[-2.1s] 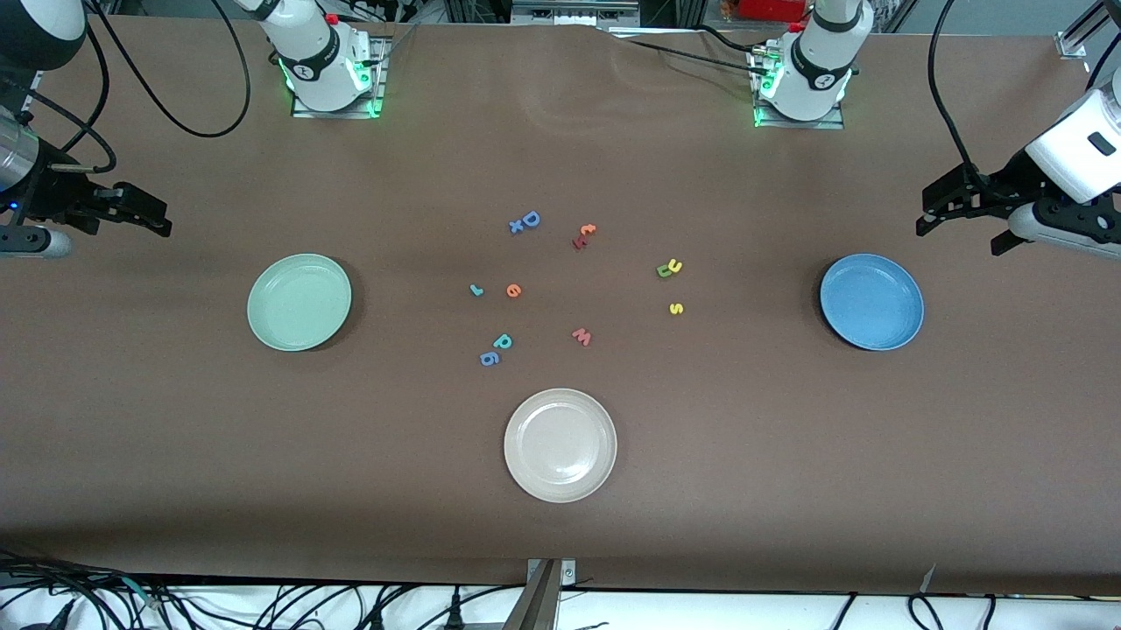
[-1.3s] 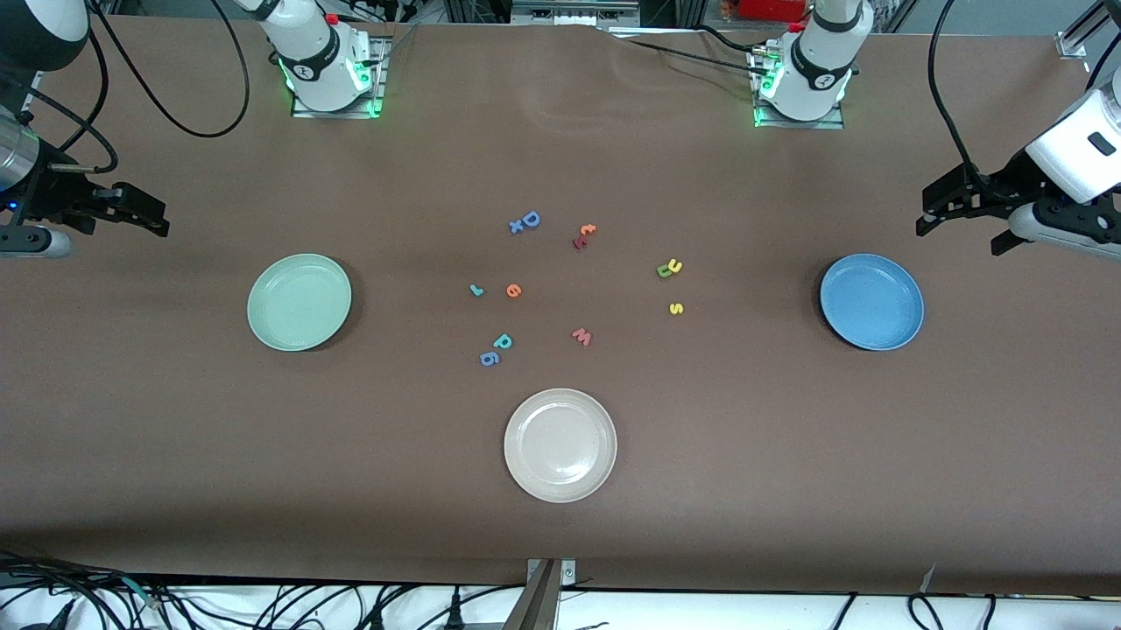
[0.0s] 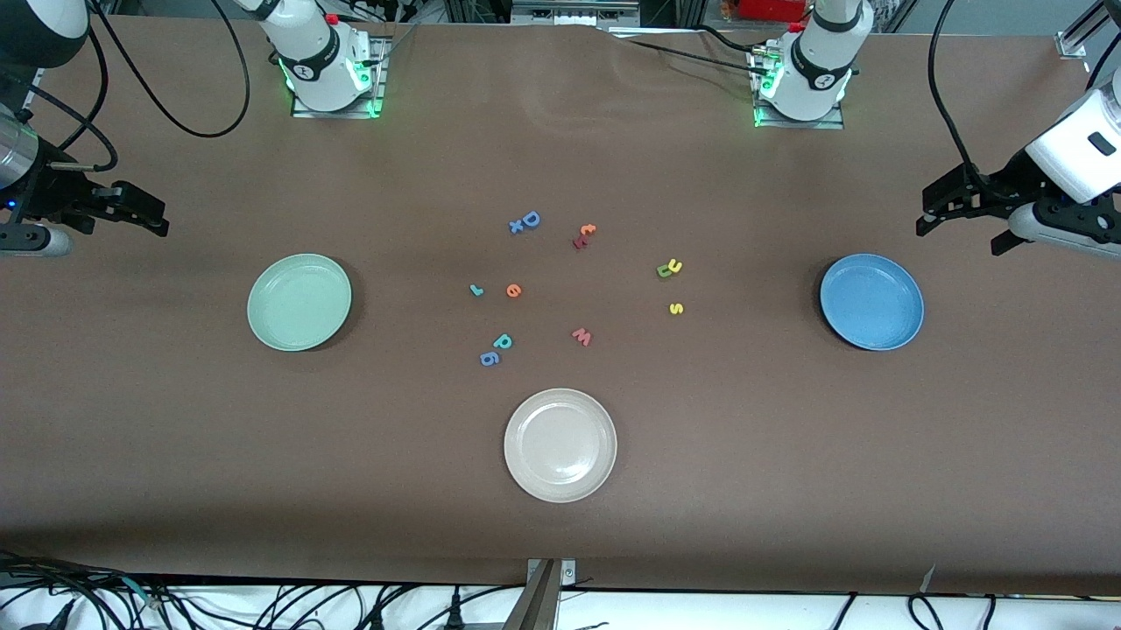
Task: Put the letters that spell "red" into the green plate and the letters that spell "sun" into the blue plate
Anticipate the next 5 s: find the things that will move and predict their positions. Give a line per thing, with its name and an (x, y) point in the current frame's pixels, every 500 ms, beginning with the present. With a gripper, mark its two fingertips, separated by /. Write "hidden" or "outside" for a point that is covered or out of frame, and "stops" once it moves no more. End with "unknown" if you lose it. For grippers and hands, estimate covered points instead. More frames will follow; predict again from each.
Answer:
robot's right gripper: (96, 228)/(163, 230) (95, 228)/(163, 230) (95, 228)/(163, 230) (95, 228)/(163, 230) (95, 228)/(163, 230) (96, 228)/(163, 230) (96, 228)/(163, 230) (96, 228)/(163, 230) (96, 228)/(163, 230) (111, 229)/(179, 229) (189, 240)/(253, 232)

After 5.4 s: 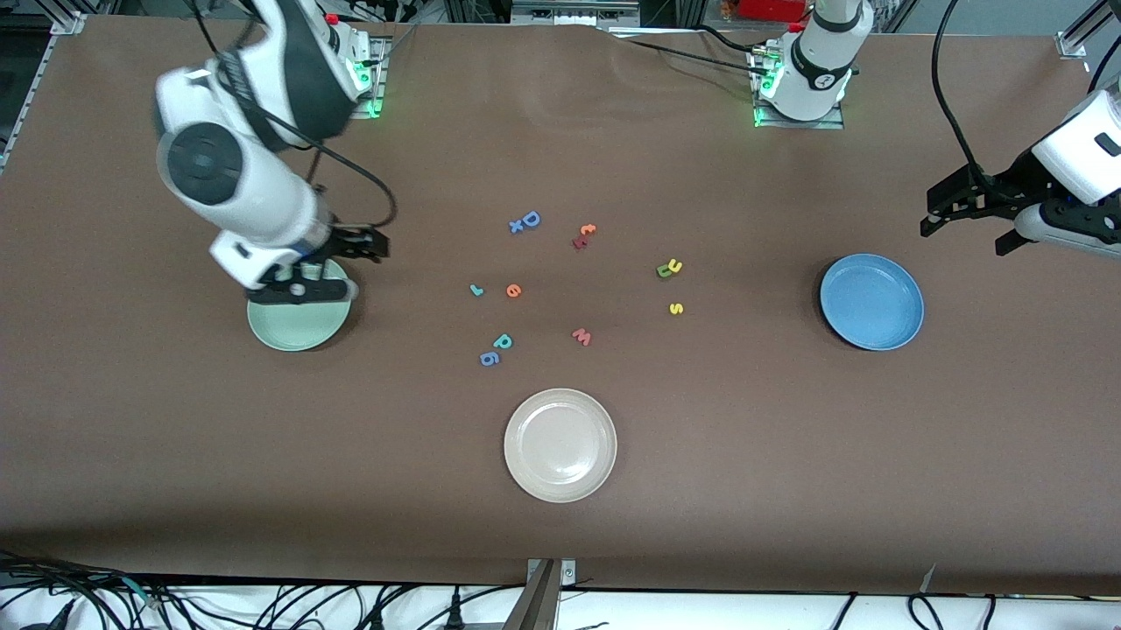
robot's left gripper: (925, 230)/(993, 247) (934, 252)/(998, 266) (962, 252)/(1027, 266) (938, 260)/(1000, 276) (853, 279)/(910, 287) (776, 286)/(829, 281) (738, 269)/(790, 275) (736, 265)/(779, 293) (719, 258)/(758, 289) (710, 258)/(748, 290) (693, 258)/(727, 292)
robot's right gripper: (318, 260)/(376, 258) (417, 269)/(467, 276) (446, 279)/(489, 285) (461, 280)/(487, 283) (465, 284)/(489, 286) (465, 288)/(487, 289) (469, 291)/(484, 291) (473, 292)/(481, 292) (427, 304)/(435, 303) (329, 304)/(338, 303) (300, 299)/(309, 297)

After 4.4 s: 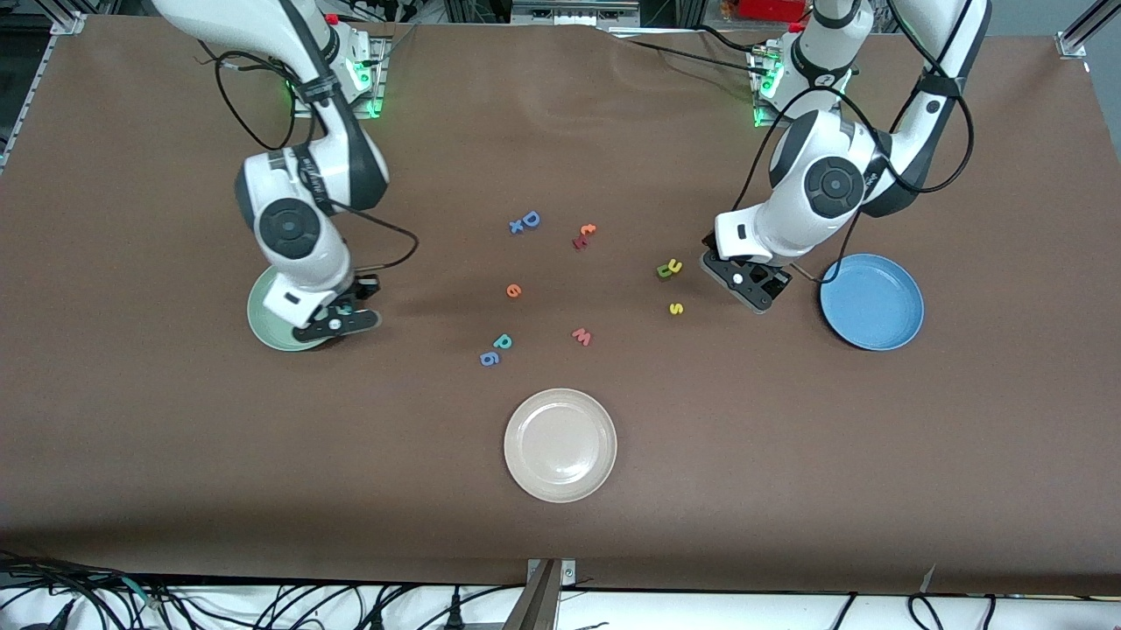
robot's left gripper: (712, 258)/(750, 289) (698, 259)/(731, 294) (684, 251)/(718, 282) (680, 248)/(714, 273) (666, 247)/(701, 270) (666, 251)/(695, 271) (664, 254)/(691, 273) (666, 258)/(685, 270) (670, 261)/(682, 269) (678, 266)/(689, 272) (744, 273)/(756, 279)
robot's right gripper: (342, 304)/(350, 303) (299, 299)/(307, 297) (293, 299)/(331, 292) (380, 285)/(428, 289) (465, 285)/(502, 304) (488, 287)/(519, 309) (499, 283)/(525, 300) (506, 288)/(518, 295) (465, 284)/(478, 288) (349, 288)/(364, 288) (287, 288)/(301, 286)

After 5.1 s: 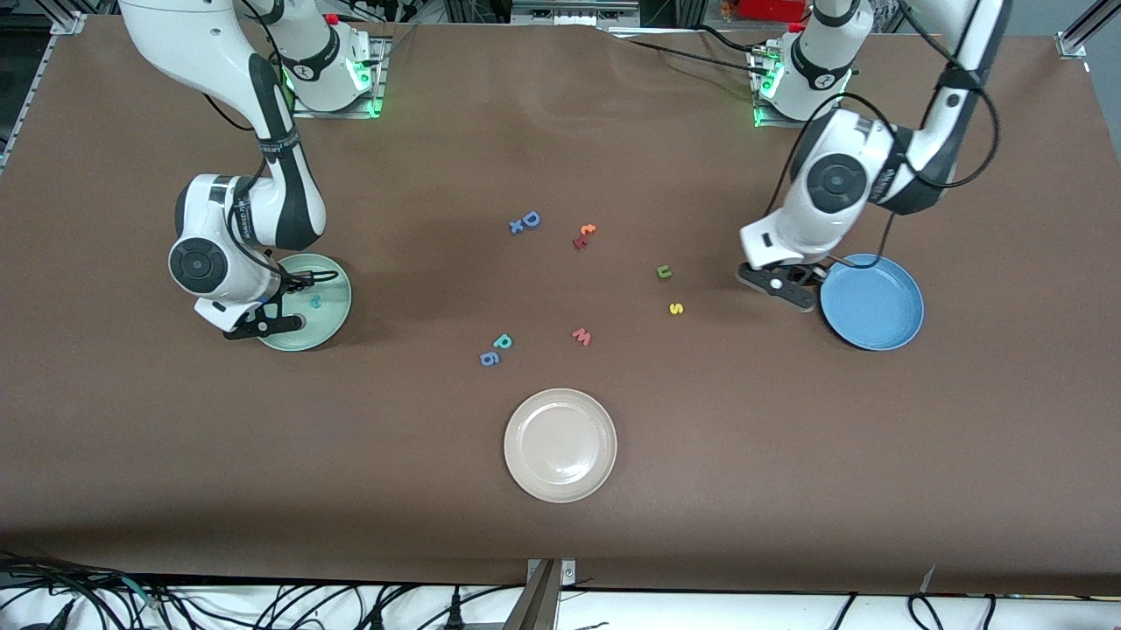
robot's left gripper: (768, 273)/(780, 279) (839, 275)/(853, 280) (851, 276)/(866, 281) (821, 282)/(852, 292) (747, 274)/(778, 279) (690, 259)/(719, 253) (673, 263)/(703, 260) (701, 264)/(725, 286) (671, 258)/(689, 289) (665, 257)/(681, 288) (661, 255)/(675, 285)
robot's right gripper: (282, 289)/(296, 287) (280, 290)/(316, 285) (349, 288)/(396, 292) (414, 302)/(462, 310) (469, 300)/(507, 326) (493, 316)/(516, 339) (493, 323)/(515, 345) (500, 334)/(511, 344) (502, 335)/(511, 343) (495, 318)/(505, 327) (414, 307)/(427, 313)

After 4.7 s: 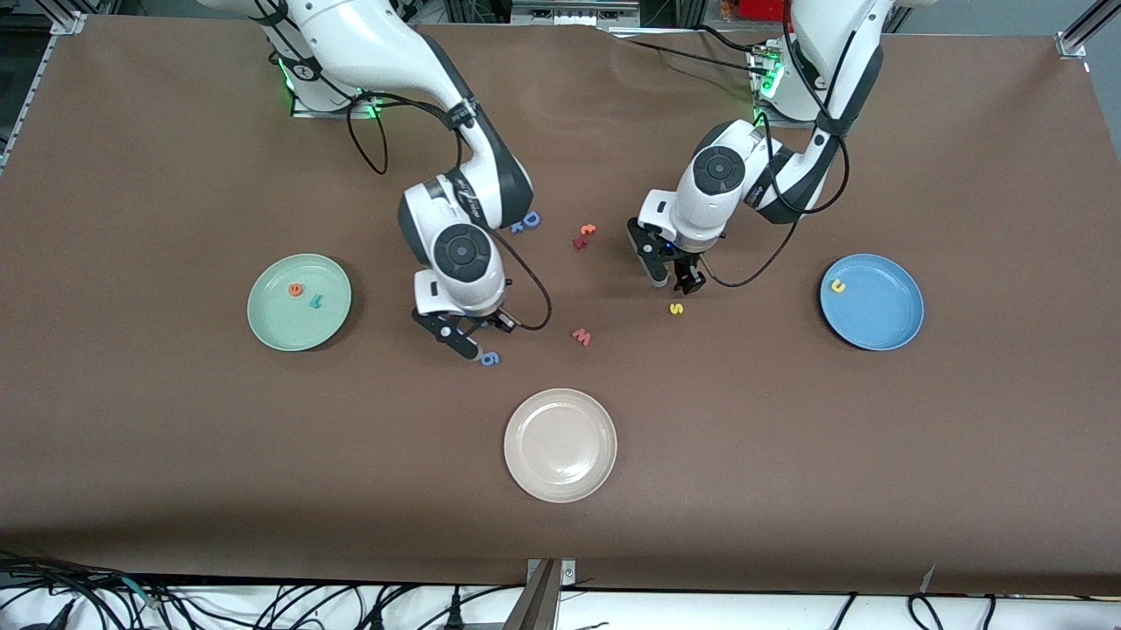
green letter n: hidden hidden (664, 271) hidden hidden hidden (857, 303) hidden hidden (857, 303) (857, 303)
robot's left gripper: (663, 257)/(679, 287) (660, 255)/(675, 285) (659, 257)/(673, 285) (661, 266)/(667, 279) (671, 274)/(676, 285) (790, 290)/(800, 301) (865, 290)/(878, 298) (859, 294)/(883, 308) (789, 291)/(820, 303) (720, 305)/(751, 311) (697, 306)/(726, 322)
robot's right gripper: (479, 311)/(490, 319) (369, 307)/(382, 312) (306, 280)/(320, 282) (303, 283)/(322, 285) (287, 289)/(338, 291) (265, 280)/(323, 278) (231, 266)/(291, 259) (109, 213)/(180, 211) (95, 202)/(163, 203) (107, 206)/(175, 205) (86, 209)/(154, 212)

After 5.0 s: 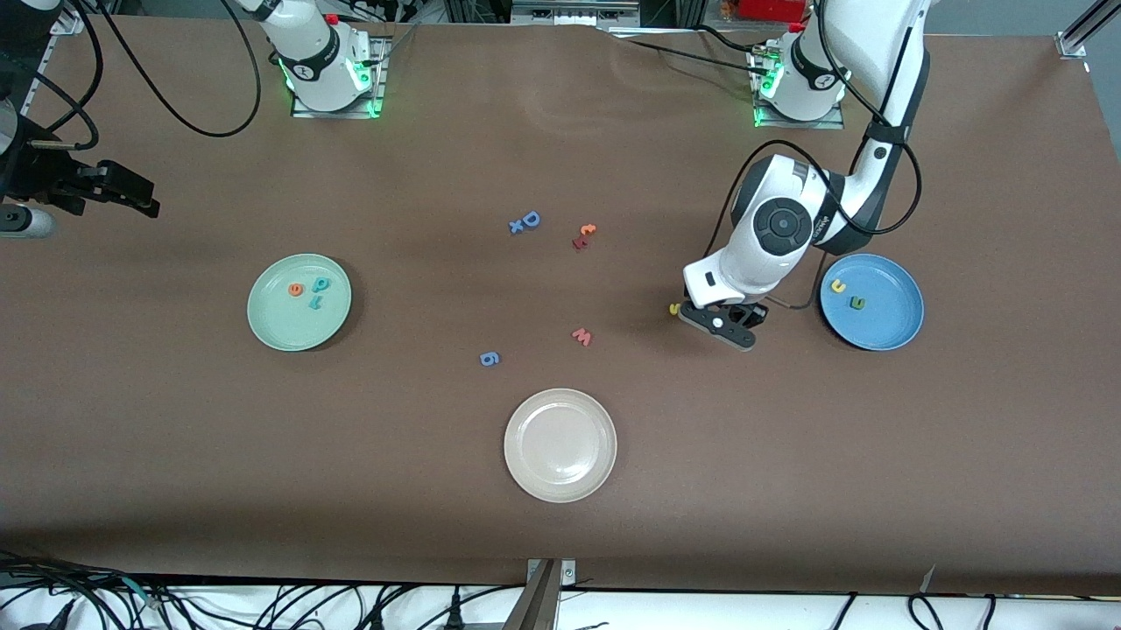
yellow letter s: (676, 308) hidden (676, 308) (676, 308) (676, 308) (676, 308) hidden hidden hidden (860, 299) (860, 299)
robot's left gripper: (697, 306)/(727, 321) (680, 301)/(694, 333) (664, 297)/(673, 330) (674, 295)/(683, 325) (675, 301)/(681, 319) (680, 309)/(683, 319) (782, 324)/(788, 333) (858, 301)/(866, 308) (864, 292)/(879, 302) (890, 302)/(940, 330) (899, 275)/(961, 297)

